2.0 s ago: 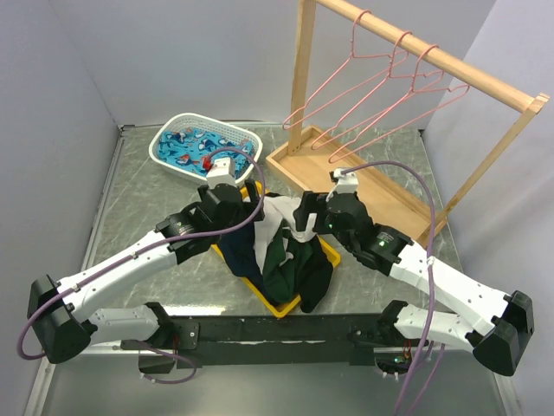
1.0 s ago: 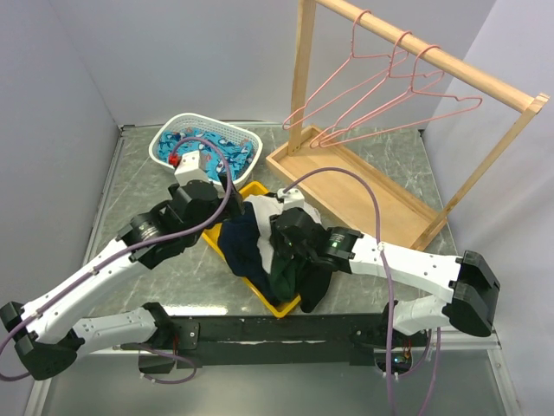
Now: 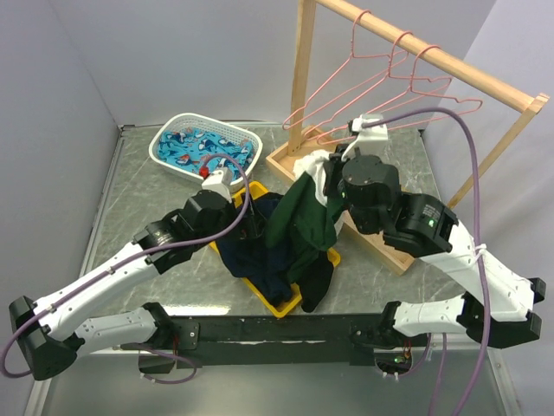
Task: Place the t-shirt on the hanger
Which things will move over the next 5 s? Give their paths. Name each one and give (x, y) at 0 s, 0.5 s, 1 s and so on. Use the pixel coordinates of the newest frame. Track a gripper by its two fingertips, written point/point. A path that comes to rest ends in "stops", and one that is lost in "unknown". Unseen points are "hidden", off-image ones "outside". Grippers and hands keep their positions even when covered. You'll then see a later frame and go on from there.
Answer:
green and white t-shirt: (306, 212) (341, 191) (336, 199) (319, 204) (311, 212) (307, 223) (295, 234) (285, 238) (281, 241) stops
yellow tray with dark clothes: (268, 249) (268, 249) (268, 249) (242, 249) (188, 250) (156, 253) stops
robot's left gripper: (238, 223)/(266, 222) (265, 220)/(290, 217) (266, 241)/(288, 229) (220, 236)/(228, 210) (158, 252)/(157, 223) (129, 247)/(133, 218) (139, 220)/(156, 193) (189, 215)/(215, 201) (232, 239)/(255, 235) (241, 225)/(256, 223) (238, 231)/(238, 231)
robot's right gripper: (328, 162)/(328, 162) (366, 133)/(366, 133) (356, 145)/(356, 145) (335, 165)/(335, 165) (324, 171)/(324, 171) (314, 175)/(314, 175) (280, 184)/(280, 184) (244, 189)/(266, 186) (284, 218)/(300, 218) (278, 214)/(293, 214) (267, 222)/(284, 222)

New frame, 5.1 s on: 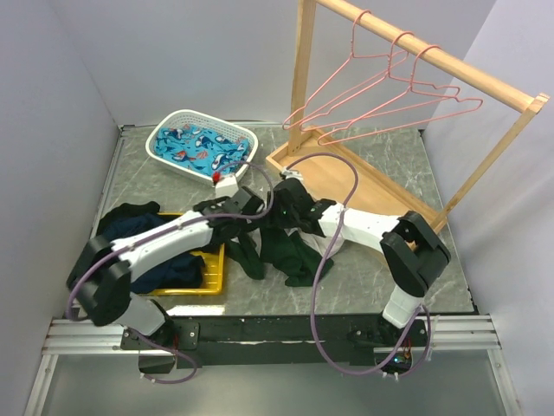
green and white t-shirt: (281, 241) (274, 230) (268, 221) (267, 219) (267, 222) (266, 241) stops
robot's left gripper: (234, 226)/(234, 226) (211, 205)/(211, 205) (198, 162)/(198, 162) (200, 74)/(200, 74) (245, 185)/(245, 185) (260, 213)/(273, 214) (282, 121)/(302, 129) (342, 115)/(357, 132) (355, 111)/(369, 129) (364, 121)/(373, 133) (368, 127)/(375, 136)
robot's right gripper: (266, 221)/(280, 221) (277, 212)/(277, 212) (301, 177)/(301, 177) (347, 98)/(347, 98) (329, 204)/(329, 204) (334, 229)/(334, 229) (325, 227)/(339, 229) (318, 233)/(336, 235) (315, 233)/(333, 234) (315, 238)/(333, 239) (315, 239)/(334, 240)

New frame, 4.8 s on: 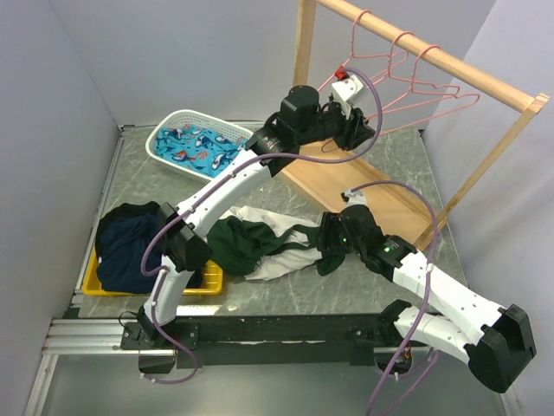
pink wire hanger: (404, 107) (407, 104) (405, 102) (393, 108) (342, 141) (290, 174) (259, 219) (253, 229) (262, 240) (264, 242) (264, 234)
robot's left gripper: (368, 124)/(375, 134) (375, 130)/(375, 130) (374, 126)/(374, 126) (367, 133)/(367, 133) (344, 152)/(344, 152) (262, 201)/(262, 202) (230, 242)/(230, 242) (224, 250)/(224, 251) (234, 256)/(234, 256) (236, 259)/(236, 259) (238, 255)/(238, 255)
robot's right gripper: (315, 239)/(334, 240) (315, 240)/(334, 240) (315, 240)/(334, 240) (315, 239)/(335, 240) (316, 237)/(339, 238) (324, 235)/(347, 237) (321, 230)/(338, 231) (317, 230)/(333, 231) (319, 229)/(332, 230) (326, 231)/(326, 231) (307, 206)/(307, 206)

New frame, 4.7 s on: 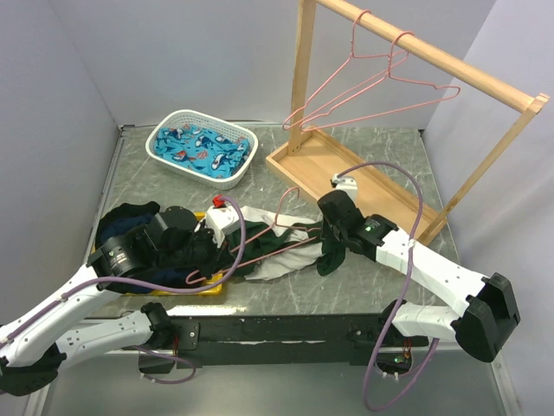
pink wire hanger: (264, 243) (264, 230) (264, 222) (270, 222) (284, 226) (299, 233) (312, 238) (314, 238) (312, 236) (308, 227) (294, 214)
robot's left gripper: (236, 260)/(236, 260) (238, 250)/(239, 250) (241, 237)/(241, 237) (253, 240)/(253, 240) (270, 247)/(270, 248) (283, 251)/(283, 252) (277, 228)/(294, 236) (266, 249)/(280, 251) (264, 256)/(281, 259) (273, 244)/(273, 244) (255, 235)/(255, 235)
robot's right gripper: (326, 227)/(326, 227) (299, 204)/(299, 204) (275, 197)/(275, 197) (279, 223)/(294, 216) (290, 200)/(313, 192) (301, 204)/(305, 203) (314, 208)/(314, 208) (317, 206)/(317, 206) (318, 205)/(318, 205) (315, 196)/(315, 196) (318, 172)/(318, 173)

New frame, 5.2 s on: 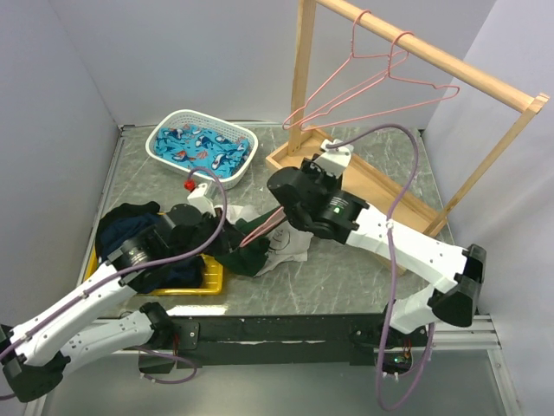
green and white t-shirt: (266, 236) (266, 236) (266, 236) (269, 235) (271, 231) (279, 224) (286, 225) (295, 229) (318, 224) (306, 245) (299, 258)
pink wire hanger: (284, 210) (279, 206) (279, 206) (281, 205) (286, 197) (293, 188) (300, 184) (310, 183) (353, 173) (324, 198) (307, 212)
robot's left gripper: (246, 238)/(246, 238) (231, 246)/(231, 246) (235, 242)/(235, 242) (261, 230)/(261, 230) (259, 207)/(259, 207) (272, 180)/(272, 180) (277, 149)/(285, 151) (251, 139)/(272, 155) (218, 136)/(240, 165) (236, 200)/(250, 222) (254, 232)/(262, 250)
robot's right gripper: (319, 167)/(319, 167) (315, 166)/(315, 166) (315, 164)/(315, 164) (312, 160)/(312, 160) (312, 166)/(313, 166) (307, 155)/(308, 155) (309, 136)/(309, 136) (310, 152)/(310, 152) (354, 141)/(354, 141) (293, 186)/(293, 186) (290, 184)/(290, 184)

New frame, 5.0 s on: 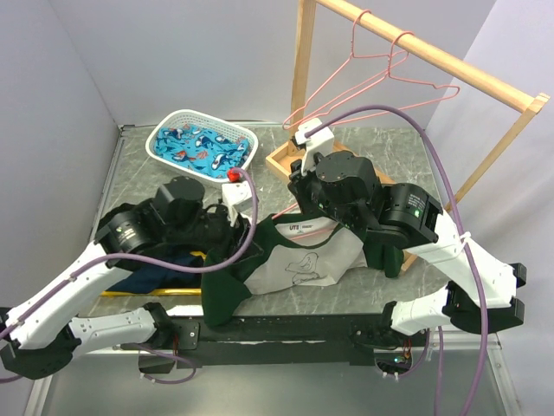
green and white t-shirt: (299, 258) (303, 258) (307, 256) (312, 249) (326, 222) (354, 177) (374, 173) (378, 169) (383, 174) (374, 182) (377, 186)
pink wire hanger: (307, 212) (313, 214) (320, 213) (326, 203) (345, 172) (380, 118) (407, 109) (417, 99) (424, 109) (417, 120) (420, 118)
robot's left gripper: (255, 236)/(262, 250) (257, 239)/(264, 251) (266, 246)/(266, 246) (276, 239)/(276, 239) (297, 212)/(298, 212) (329, 168)/(329, 169) (360, 156)/(360, 157) (369, 152)/(369, 152) (379, 162)/(380, 162) (362, 146)/(385, 170) (295, 177)/(319, 199)
robot's right gripper: (290, 184)/(290, 184) (304, 187)/(304, 187) (311, 184)/(312, 183) (314, 197)/(348, 187) (324, 248)/(349, 239) (299, 270)/(322, 261) (294, 273)/(316, 264) (292, 272)/(313, 263) (292, 272)/(313, 264) (289, 271)/(312, 264) (287, 267)/(312, 262)

